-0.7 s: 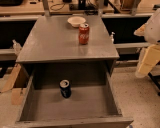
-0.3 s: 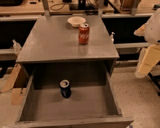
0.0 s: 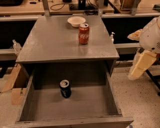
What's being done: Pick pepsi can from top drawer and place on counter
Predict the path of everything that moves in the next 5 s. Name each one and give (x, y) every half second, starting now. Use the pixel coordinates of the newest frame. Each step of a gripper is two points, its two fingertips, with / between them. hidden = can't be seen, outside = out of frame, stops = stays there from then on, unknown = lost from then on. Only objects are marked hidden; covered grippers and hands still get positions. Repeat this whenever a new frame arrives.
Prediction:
blue pepsi can: (66, 89) (66, 89) (66, 89) (66, 89) (66, 89) (66, 89) (66, 88) (70, 84) (80, 78) (80, 50) (61, 31)
robot gripper: (128, 37)/(130, 78) (109, 52)/(110, 89) (95, 59)/(92, 94) (82, 63)/(77, 96) (74, 67)/(68, 99) (69, 72)/(64, 100) (67, 76)/(63, 95) (69, 76)/(65, 88) (79, 68)/(75, 82) (80, 39)/(73, 55) (60, 21)/(53, 34)

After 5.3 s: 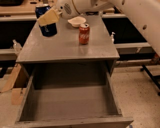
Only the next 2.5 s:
blue pepsi can: (46, 21) (45, 23) (44, 31) (42, 39) (42, 40) (41, 40)
robot gripper: (45, 11)/(37, 21) (44, 14)/(37, 24) (43, 22)/(36, 32) (41, 32)/(35, 40) (40, 33)/(34, 41) (40, 33)/(34, 41)

